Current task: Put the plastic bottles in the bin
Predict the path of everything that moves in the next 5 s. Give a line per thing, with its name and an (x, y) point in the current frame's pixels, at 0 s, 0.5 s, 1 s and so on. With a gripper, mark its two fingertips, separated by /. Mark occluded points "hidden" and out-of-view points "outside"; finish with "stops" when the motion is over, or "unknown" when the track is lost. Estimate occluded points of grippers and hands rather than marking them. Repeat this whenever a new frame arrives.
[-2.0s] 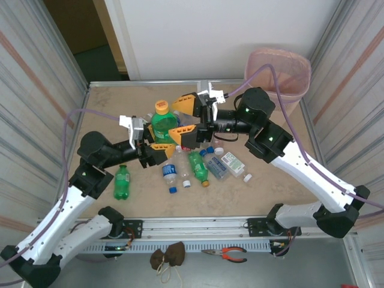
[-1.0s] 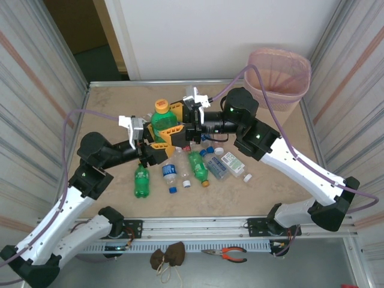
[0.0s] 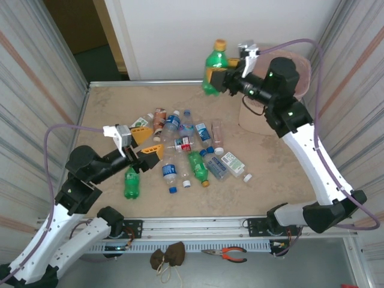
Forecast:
green bottle with orange cap: (132, 182) (134, 182) (136, 181) (139, 181) (137, 181) (136, 181) (137, 181) (137, 181) (137, 181) (139, 179) (140, 179)
robot's left gripper: (154, 131)/(164, 146) (148, 135)/(160, 147) (147, 137)/(159, 148) (145, 138)/(158, 149) (144, 140)/(157, 150) (140, 146)/(153, 154) (136, 155)/(150, 159) (125, 169)/(142, 166) (124, 188)/(143, 181) (130, 193)/(147, 189) (133, 193)/(148, 190)
robot's right gripper: (209, 69)/(219, 63) (253, 52)/(266, 53) (262, 64)/(273, 67) (251, 88)/(261, 91) (246, 99)/(255, 103) (245, 101)/(258, 106) (250, 88)/(265, 94) (256, 76)/(273, 81) (257, 74)/(275, 78) (253, 77)/(271, 80) (252, 79)/(271, 83)

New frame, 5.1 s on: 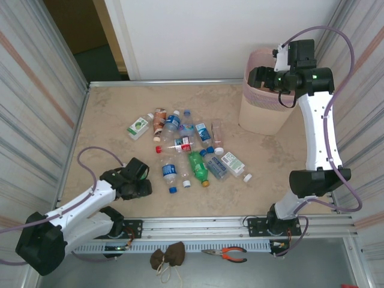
green bottle with orange cap: (140, 179) (140, 173) (146, 155) (154, 142) (163, 127) (174, 123) (176, 125) (177, 124) (177, 122) (193, 107) (238, 69)
robot's left gripper: (134, 192)/(148, 190) (137, 189)/(149, 186) (146, 168)/(157, 169) (157, 151)/(165, 159) (169, 133)/(173, 146) (181, 128)/(183, 145) (182, 130)/(184, 147) (182, 130)/(184, 148) (179, 129)/(182, 150) (169, 133)/(174, 154) (168, 134)/(174, 154)
robot's right gripper: (252, 80)/(271, 83) (251, 79)/(270, 83) (248, 83)/(265, 85) (233, 94)/(244, 88) (202, 126)/(205, 105) (184, 133)/(186, 108) (174, 138)/(174, 115) (173, 134)/(174, 117) (172, 133)/(174, 116) (186, 107)/(193, 95) (245, 59)/(258, 55)

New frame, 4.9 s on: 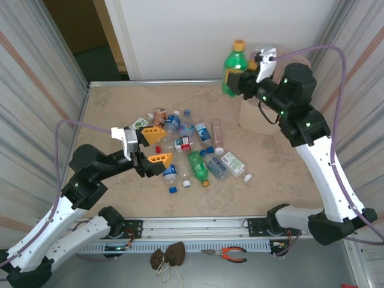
green bottle with orange cap: (235, 69) (257, 68) (283, 68) (283, 84) hidden hidden hidden hidden hidden hidden hidden
robot's left gripper: (167, 134)/(174, 154) (168, 135)/(174, 155) (167, 135)/(174, 154) (169, 136)/(176, 154) (171, 136)/(178, 154) (166, 135)/(174, 151) (166, 134)/(177, 147) (168, 136)/(180, 146) (150, 128)/(162, 135) (132, 128)/(145, 134) (130, 123)/(145, 132)
robot's right gripper: (229, 70)/(241, 64) (273, 52)/(287, 52) (280, 65)/(292, 66) (274, 94)/(286, 95) (270, 107)/(282, 108) (265, 107)/(281, 109) (268, 99)/(285, 101) (272, 79)/(292, 82) (267, 75)/(289, 77) (268, 84)/(290, 85) (269, 85)/(291, 87)

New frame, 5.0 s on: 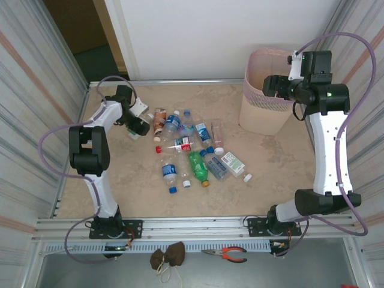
clear square bottle with white cap: (140, 127) (140, 127) (141, 126) (139, 120) (133, 104) (144, 97) (170, 105) (177, 112) (182, 116) stops
robot's left gripper: (130, 123)/(145, 132) (132, 129)/(145, 137) (133, 132)/(143, 137) (129, 130)/(139, 135) (127, 114)/(138, 118) (144, 102)/(150, 108) (178, 109)/(179, 125) (189, 115)/(188, 136) (190, 115)/(190, 136) (189, 116)/(189, 136) (186, 112)/(187, 138)
robot's right gripper: (269, 85)/(291, 87) (265, 89)/(287, 90) (262, 88)/(283, 89) (259, 88)/(281, 88) (250, 86)/(270, 86) (233, 83)/(247, 80) (208, 105)/(213, 85) (194, 134)/(195, 102) (180, 133)/(180, 108) (178, 129)/(179, 109) (178, 127)/(180, 107)

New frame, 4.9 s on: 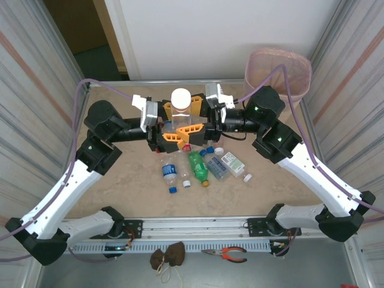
clear square bottle with white cap: (181, 116) (189, 104) (233, 80) (274, 58) (265, 71) hidden hidden hidden hidden hidden hidden
robot's left gripper: (188, 114)/(189, 137) (180, 116)/(184, 141) (175, 121)/(183, 142) (173, 122)/(182, 141) (170, 125)/(180, 142) (168, 126)/(178, 144) (165, 127)/(176, 144) (158, 128)/(170, 145) (156, 129)/(168, 145) (159, 128)/(173, 141) (154, 125)/(169, 129)
robot's right gripper: (178, 128)/(179, 109) (186, 114)/(190, 97) (227, 64)/(240, 58) (265, 57)/(276, 62) (256, 75)/(265, 81) (246, 87)/(256, 92) (245, 97)/(258, 102) (245, 97)/(261, 102) (250, 84)/(267, 90) (257, 73)/(277, 78) (257, 81)/(278, 86)

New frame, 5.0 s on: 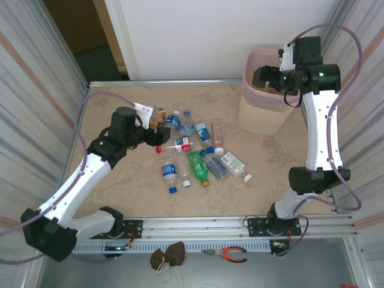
brown-labelled coffee bottle: (158, 124) (158, 124) (158, 124) (154, 124) (149, 125) (146, 125) (146, 125) (145, 125) (157, 118) (172, 108) (186, 101)
robot's left gripper: (156, 125)/(170, 130) (149, 126)/(161, 127) (152, 118)/(164, 119) (150, 122)/(162, 122) (143, 125)/(155, 125) (141, 137)/(152, 137) (142, 143)/(151, 143) (142, 144)/(148, 144) (145, 133)/(151, 133) (165, 121)/(169, 124) (184, 123)/(186, 128)
robot's right gripper: (257, 80)/(278, 85) (256, 88)/(278, 91) (252, 88)/(273, 91) (252, 87)/(273, 90) (248, 88)/(269, 90) (244, 89)/(265, 91) (244, 89)/(264, 91) (244, 89)/(264, 91) (242, 88)/(263, 89) (236, 86)/(252, 84) (217, 96)/(226, 81)

